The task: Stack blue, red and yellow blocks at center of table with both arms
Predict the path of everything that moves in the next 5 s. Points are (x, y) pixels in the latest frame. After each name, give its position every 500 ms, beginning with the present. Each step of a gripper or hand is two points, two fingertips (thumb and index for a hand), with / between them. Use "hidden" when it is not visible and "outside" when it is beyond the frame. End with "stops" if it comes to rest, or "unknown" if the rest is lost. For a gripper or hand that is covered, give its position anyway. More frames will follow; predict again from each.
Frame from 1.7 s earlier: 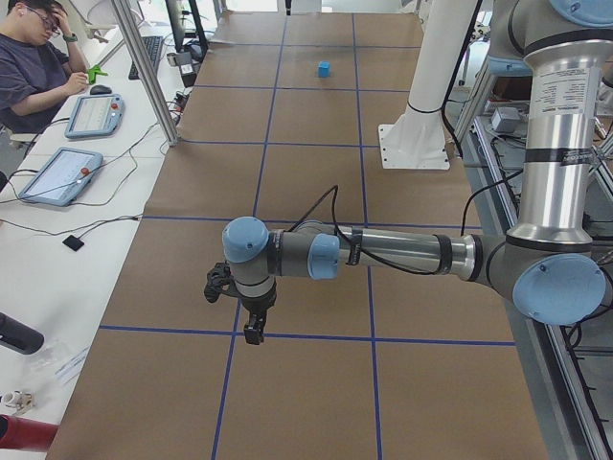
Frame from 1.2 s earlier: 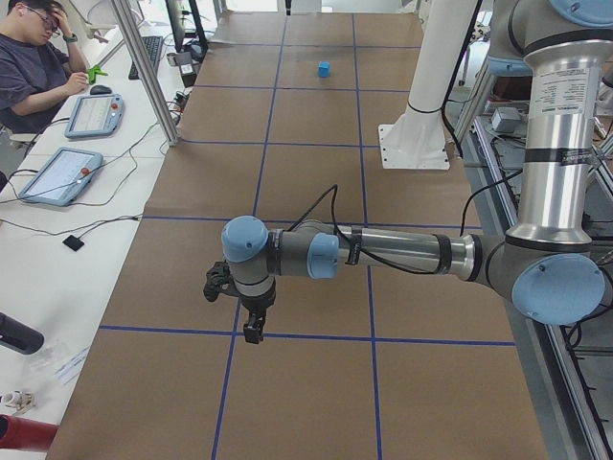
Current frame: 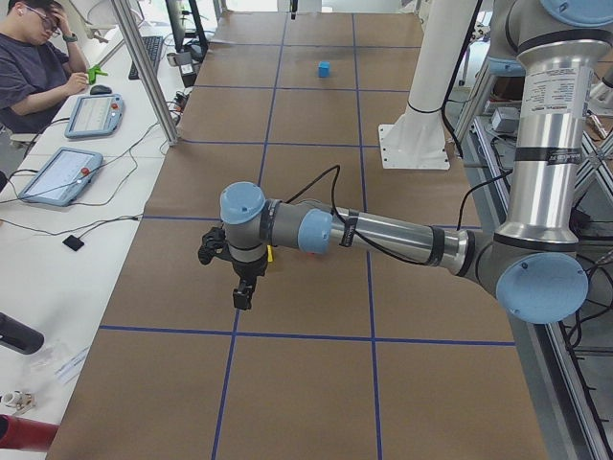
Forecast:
blue block: (324, 69) (324, 69) (324, 69) (324, 69) (324, 69) (324, 69) (324, 69) (315, 74) (300, 81) (286, 89) (286, 110)
robot's left gripper: (247, 306)/(260, 277) (254, 301)/(267, 272) (255, 301)/(268, 271) (255, 300)/(267, 271) stops
robot's right gripper: (293, 20)/(292, 13) (302, 40)/(301, 34) (313, 59)/(313, 52) (320, 65)/(320, 57) (324, 66)/(324, 57) (326, 69)/(326, 60) (326, 72)/(326, 63) (323, 73)/(323, 66) (307, 68)/(308, 63) (283, 87)/(283, 80) (285, 123)/(285, 115)

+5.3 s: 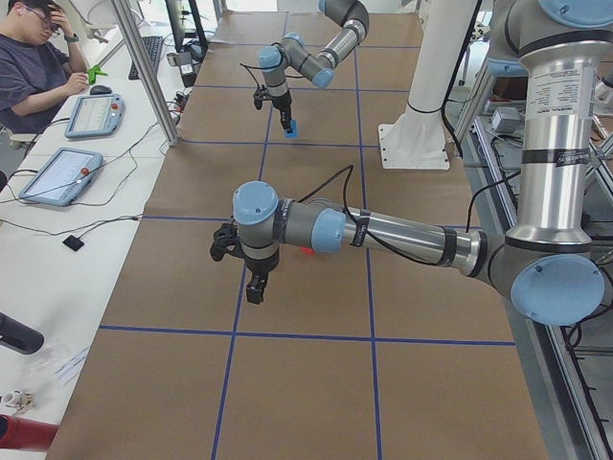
blue block: (290, 128) (292, 133) (293, 137) (293, 140) (294, 142) (294, 143) hidden hidden hidden (294, 143) (294, 143)
robot's left gripper: (259, 299)/(271, 269) (259, 300)/(271, 269) (259, 300)/(271, 270) (259, 299)/(270, 268) (256, 284)/(265, 254) (275, 239)/(279, 213) (292, 228)/(296, 206) (301, 229)/(310, 209) (302, 238)/(314, 219) (301, 245)/(313, 227) (300, 247)/(312, 229)
robot's right gripper: (291, 133)/(291, 125) (291, 139)/(292, 131) (293, 142)/(294, 133) (292, 142)/(294, 130) (284, 128)/(286, 115) (275, 90)/(275, 78) (276, 71)/(273, 60) stops

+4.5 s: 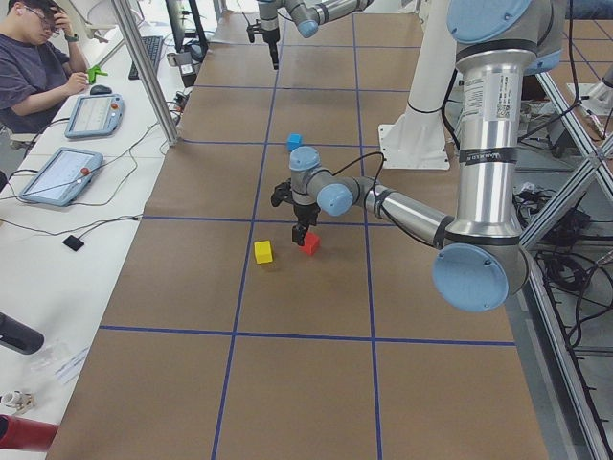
red block: (308, 242) (309, 243) (309, 243) (310, 241) (310, 229) (305, 190) (300, 152) (297, 127) stops
hand on the right: (55, 18)/(51, 8) (51, 18)/(48, 6) (48, 17)/(44, 5) (44, 22)/(38, 12) (40, 27)/(31, 18) (35, 30)/(25, 19) (29, 32)/(18, 19) (26, 34)/(15, 20) stops
robot's left gripper: (301, 245)/(313, 227) (300, 247)/(312, 229) (302, 249)/(314, 231) (304, 250)/(315, 233) (310, 239)/(317, 229) (309, 200)/(315, 189) (300, 146)/(303, 137) (292, 128)/(294, 120) (295, 131)/(298, 123) (295, 135)/(298, 126) (295, 137)/(298, 129)

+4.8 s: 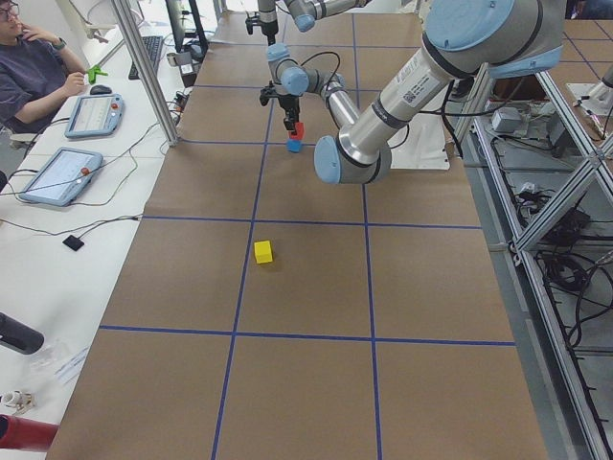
robot's left gripper: (295, 136)/(298, 128) (294, 136)/(297, 128) (292, 136)/(295, 128) (291, 135)/(294, 127) (289, 138)/(294, 125) (285, 130)/(291, 115) (268, 168)/(277, 150) (259, 231)/(265, 210) (253, 256)/(255, 233) (261, 252)/(263, 231) (262, 256)/(267, 235)

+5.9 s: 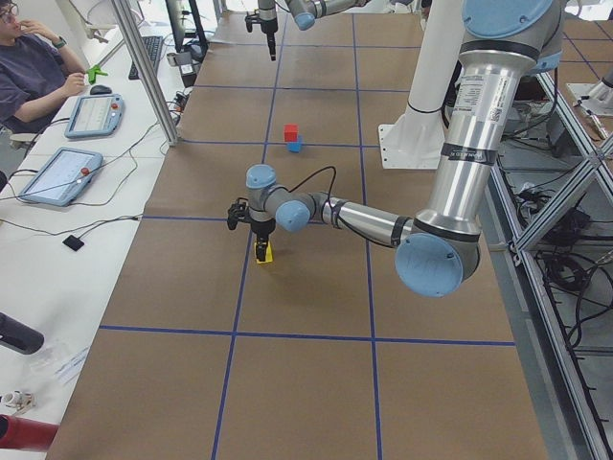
yellow block: (263, 252) (268, 209) (272, 166) (276, 125) (279, 123) (283, 120) (286, 118) (289, 119) stops
robot's left gripper: (262, 261)/(266, 244) (259, 251)/(261, 238) (251, 186)/(252, 176) (278, 130)/(279, 121) (288, 113)/(289, 105) (287, 118)/(288, 110) (287, 123)/(288, 115) (290, 123)/(291, 116) stops

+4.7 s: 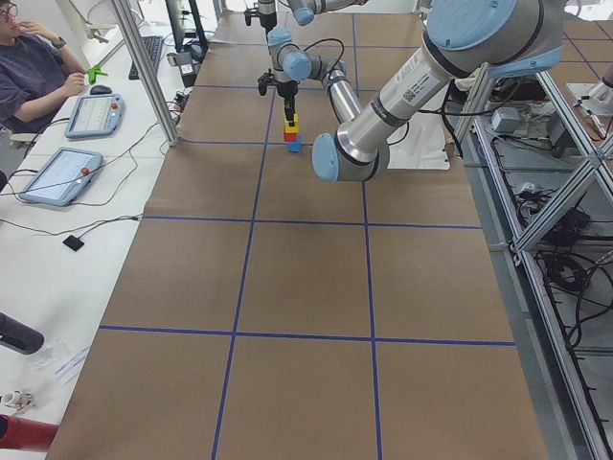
hand on the left: (81, 73)/(85, 77) (81, 73)/(85, 77) (81, 73)/(85, 77) (86, 72)/(91, 76) (92, 71)/(98, 76) (91, 69)/(98, 74) (89, 66)/(95, 72) (85, 63)/(90, 68) (78, 58)/(82, 63) (78, 60)/(82, 66) (80, 63)/(83, 69)
robot's left gripper: (293, 127)/(293, 118) (293, 126)/(294, 112) (292, 135)/(296, 119) (261, 200)/(272, 181) (229, 294)/(246, 267) (224, 345)/(240, 313) (232, 333)/(244, 301) stops
robot's right gripper: (272, 56)/(271, 45) (272, 55)/(271, 44) (273, 52)/(273, 42) (272, 47)/(273, 36) (276, 29)/(278, 19) (285, 18)/(288, 10) (289, 15)/(293, 8) (295, 13)/(300, 6) stops

